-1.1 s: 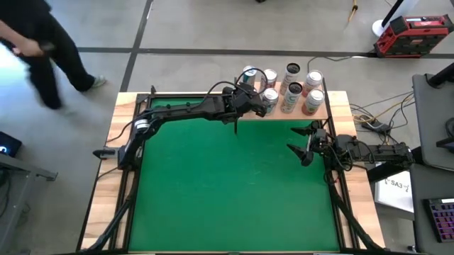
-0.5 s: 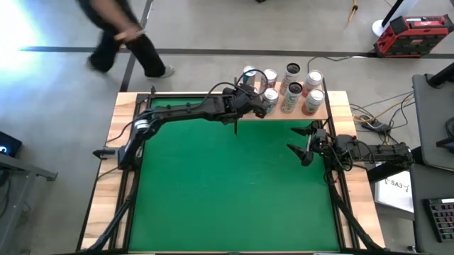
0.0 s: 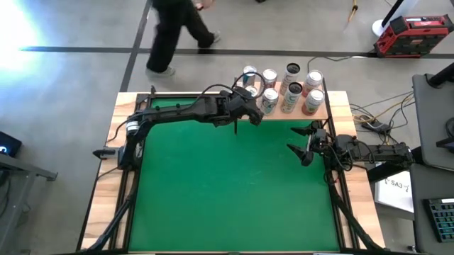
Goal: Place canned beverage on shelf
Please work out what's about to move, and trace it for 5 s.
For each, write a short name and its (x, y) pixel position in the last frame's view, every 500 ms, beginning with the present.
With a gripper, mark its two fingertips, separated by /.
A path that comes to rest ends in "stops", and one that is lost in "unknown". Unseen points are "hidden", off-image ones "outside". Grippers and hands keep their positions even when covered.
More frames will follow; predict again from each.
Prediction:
robot's left gripper: (243, 98)/(257, 106) (226, 111)/(239, 121) (204, 117)/(217, 125) (185, 123)/(196, 130) (187, 122)/(194, 133) (189, 125)/(196, 138) (181, 126)/(186, 138) (176, 125)/(182, 138) stops

